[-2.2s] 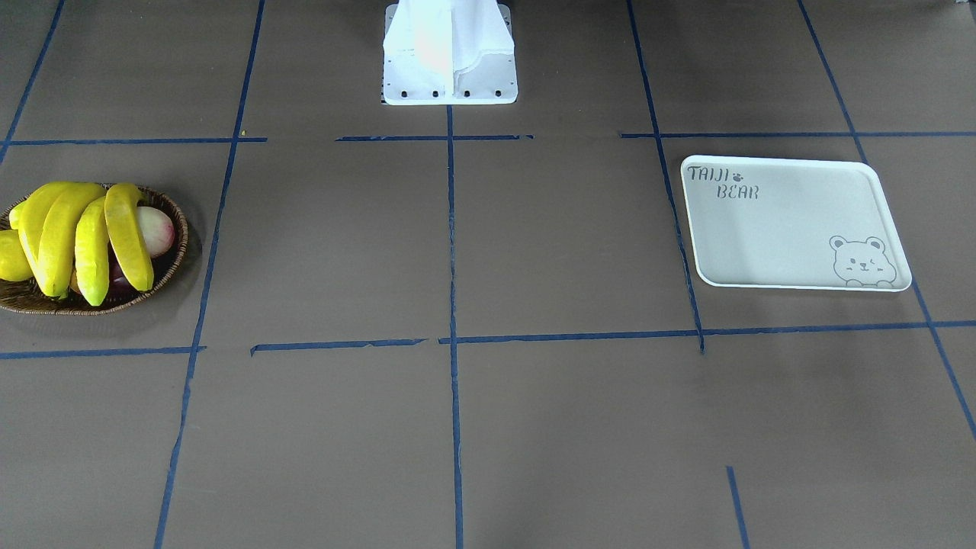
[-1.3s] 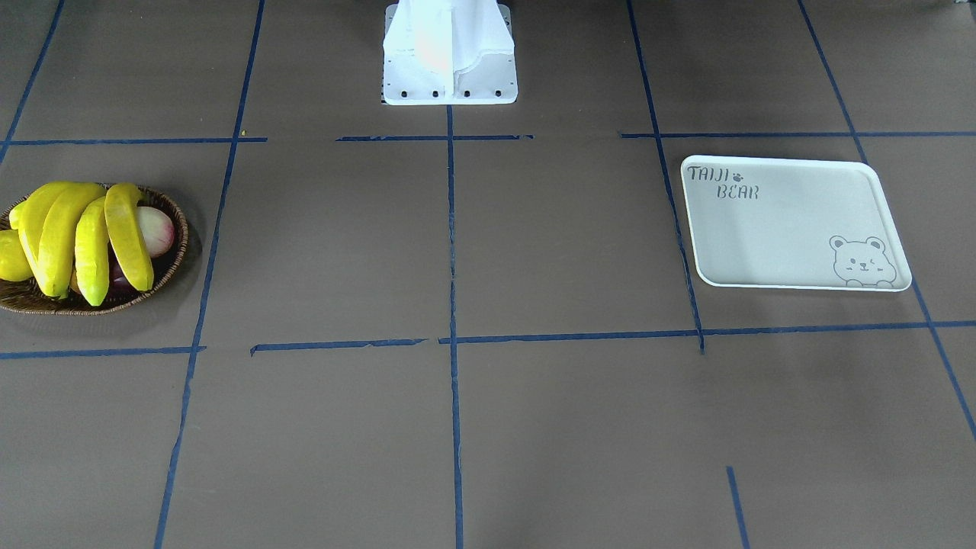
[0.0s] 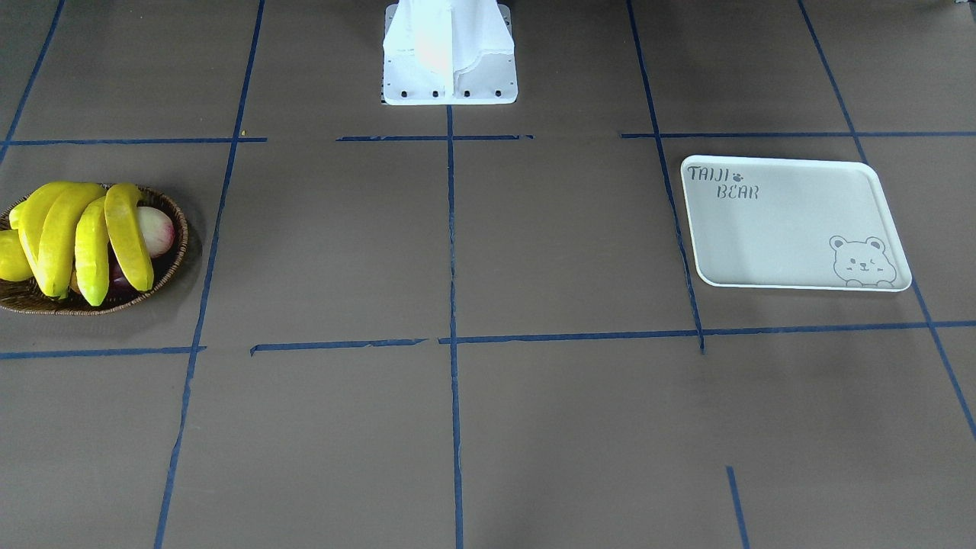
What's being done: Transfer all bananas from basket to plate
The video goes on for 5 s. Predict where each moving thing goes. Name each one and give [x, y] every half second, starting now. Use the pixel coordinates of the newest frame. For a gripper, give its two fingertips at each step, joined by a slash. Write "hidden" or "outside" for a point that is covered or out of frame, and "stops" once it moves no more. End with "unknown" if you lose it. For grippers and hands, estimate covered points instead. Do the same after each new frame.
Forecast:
robot's right gripper: outside outside outside [76, 199]/[13, 214] [145, 195]/[90, 209] [146, 197]/[96, 209] [146, 198]/[99, 210] [145, 200]/[105, 210] [142, 201]/[102, 210] [137, 204]/[109, 210] [128, 197]/[104, 203]

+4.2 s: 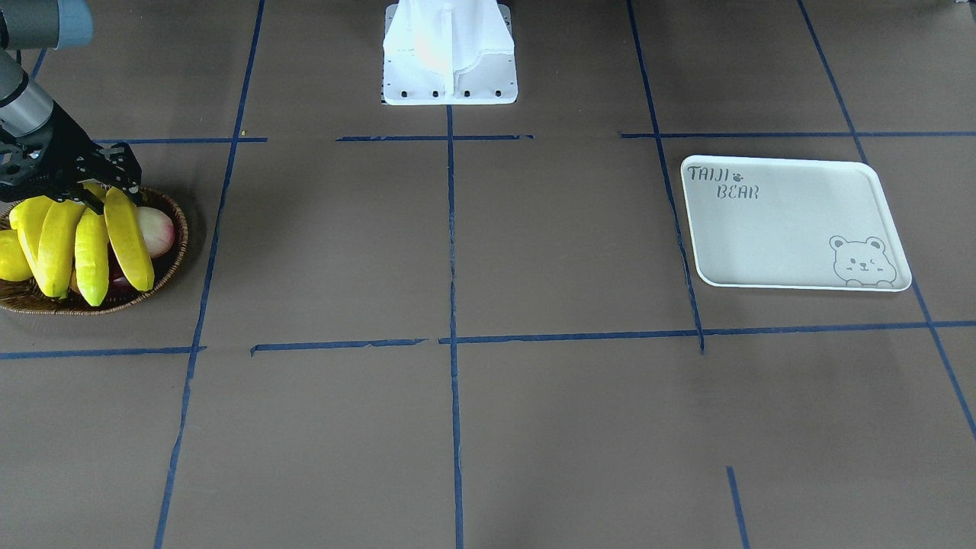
dark yellow banana: [127, 235] [120, 227] [114, 218] [192, 230] [323, 223] [381, 204] [439, 184] [467, 172] [470, 168] stops
robot's left gripper: outside outside outside outside [856, 258]/[818, 256] [684, 259]/[654, 259] [538, 213]/[512, 212] [489, 196]/[460, 192] [489, 198]/[460, 195] [484, 193]/[454, 190] [476, 190]/[453, 187]
robot's right gripper: [141, 202]/[104, 210] [134, 204]/[111, 209] [122, 185]/[97, 193] [195, 190]/[172, 197] [359, 179]/[338, 186] [424, 150]/[407, 161] [466, 140]/[449, 151] [479, 132]/[461, 143] stops

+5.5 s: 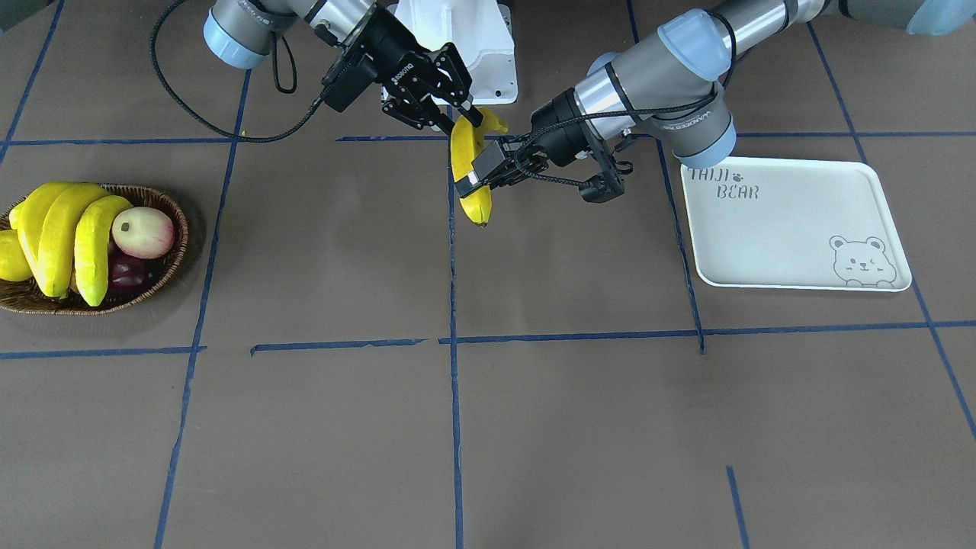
dark yellow banana: [471, 165] [556, 195] [640, 226] [729, 224] [819, 213] [835, 212] stops
robot's left gripper: [471, 192]/[460, 191] [482, 202]/[471, 201] [608, 251]/[599, 251] [777, 253]/[765, 252] [836, 233]/[822, 233] [850, 232]/[827, 232] [859, 218]/[826, 216] [881, 220]/[852, 217] stops
robot's right gripper: [481, 120]/[461, 134] [483, 105]/[442, 136] [445, 122]/[404, 151] [328, 182]/[282, 202] [248, 207]/[198, 224] [225, 214]/[175, 229] [166, 214]/[113, 229] [103, 202]/[48, 217] [73, 203]/[20, 211] [83, 207]/[50, 212] [83, 207]/[52, 212]

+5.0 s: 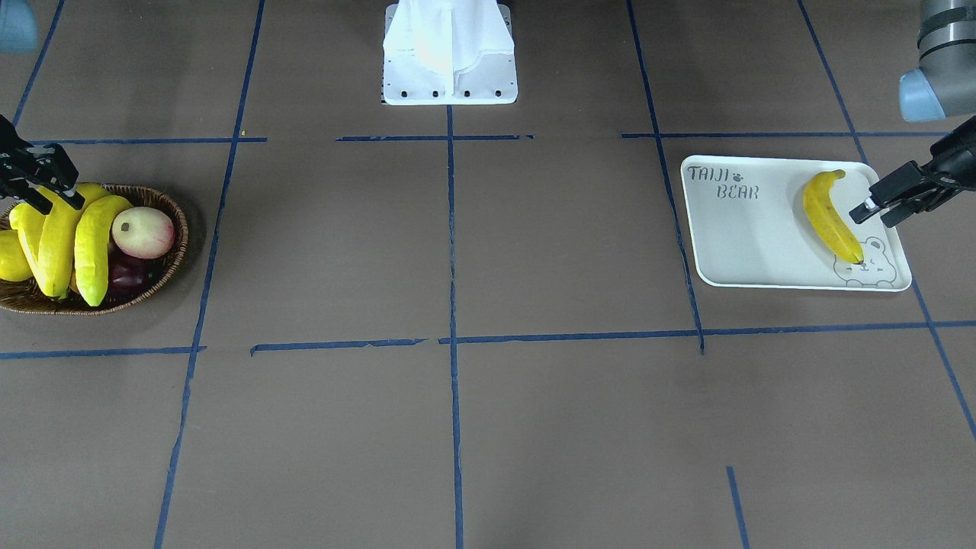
bright yellow banana: [61, 238] [61, 238] [61, 238] [60, 238] [59, 239] [58, 239] [47, 235] [71, 235] [190, 248] [293, 246] [361, 213]
robot's left gripper: [881, 224]/[852, 220] [881, 224]/[852, 220] [880, 224]/[852, 221] [880, 224]/[852, 221] [880, 224]/[852, 221] [880, 224]/[852, 221] [879, 226]/[850, 223] [877, 229]/[849, 225] [835, 253]/[805, 253] [705, 260]/[681, 264] [546, 218]/[519, 216]
robot's right gripper: [82, 206]/[52, 211] [66, 204]/[36, 209] [74, 207]/[45, 211] [80, 207]/[51, 212] [78, 207]/[49, 211] [85, 209]/[61, 213] [71, 207]/[50, 210] [27, 183]/[4, 188] [150, 220]/[131, 228] [338, 204]/[322, 211] [434, 159]/[420, 169]

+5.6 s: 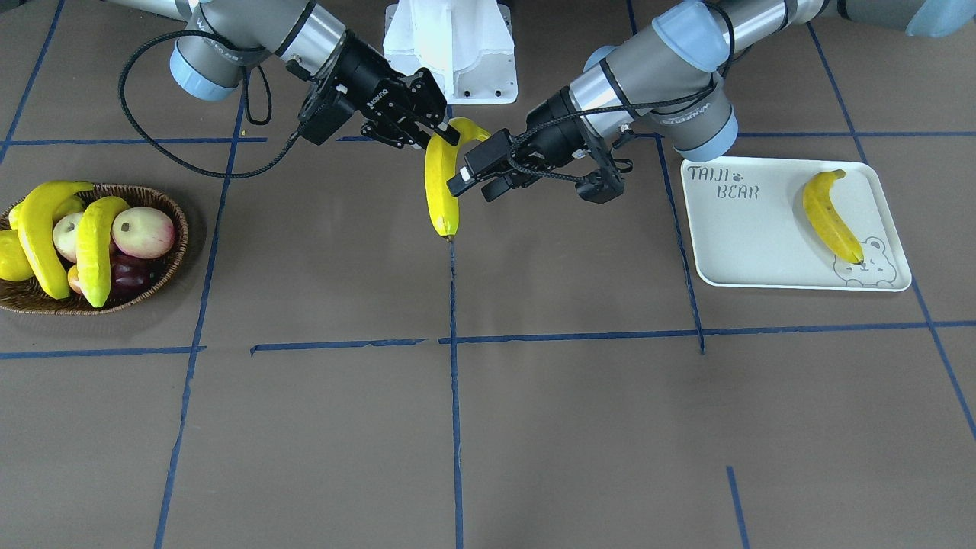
bright yellow banana: [444, 174] [443, 173] [443, 173] [442, 172] [447, 175] [555, 203] [675, 208] [788, 200] [798, 212] stops
robot's left gripper: [483, 194]/[451, 189] [461, 188]/[434, 183] [456, 187]/[430, 181] [444, 188]/[430, 185] [446, 192]/[434, 189] [531, 225]/[520, 223] [701, 227]/[690, 224] [793, 211]/[781, 210] [814, 210]/[789, 207] [817, 206]/[777, 200] [811, 210]/[772, 202]
robot's right gripper: [458, 139]/[443, 150] [460, 137]/[445, 148] [460, 136]/[445, 146] [459, 135]/[444, 145] [462, 117]/[426, 145] [413, 125]/[374, 154] [279, 166]/[238, 192] [206, 186]/[161, 211] [198, 192]/[152, 215] [157, 197]/[109, 219] [87, 193]/[36, 215]

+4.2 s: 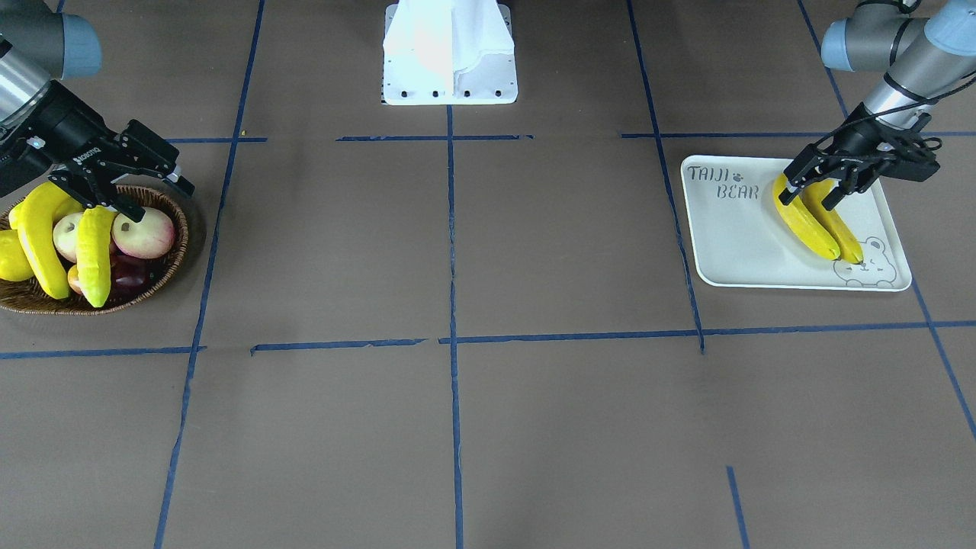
curved yellow banana: [40, 235] [40, 235] [40, 235] [40, 235] [39, 235] [35, 232] [31, 230] [99, 234] [224, 244] [347, 252] [396, 228]
robot's left gripper: [819, 209]/[783, 204] [814, 208]/[774, 200] [811, 211]/[772, 203] [807, 215]/[768, 207] [805, 218]/[766, 209] [804, 219]/[765, 210] [805, 219]/[765, 211] [804, 219]/[765, 211] [774, 231]/[739, 225] [674, 237]/[647, 239] [569, 237]/[545, 247]
robot's right gripper: [191, 194]/[145, 217] [125, 197]/[75, 220] [62, 186]/[11, 205] [38, 199]/outside [48, 203]/outside [56, 204]/[13, 214] [44, 204]/[23, 210] outside [102, 220]/[84, 227] [349, 211]/[330, 220] [451, 170]/[432, 181]

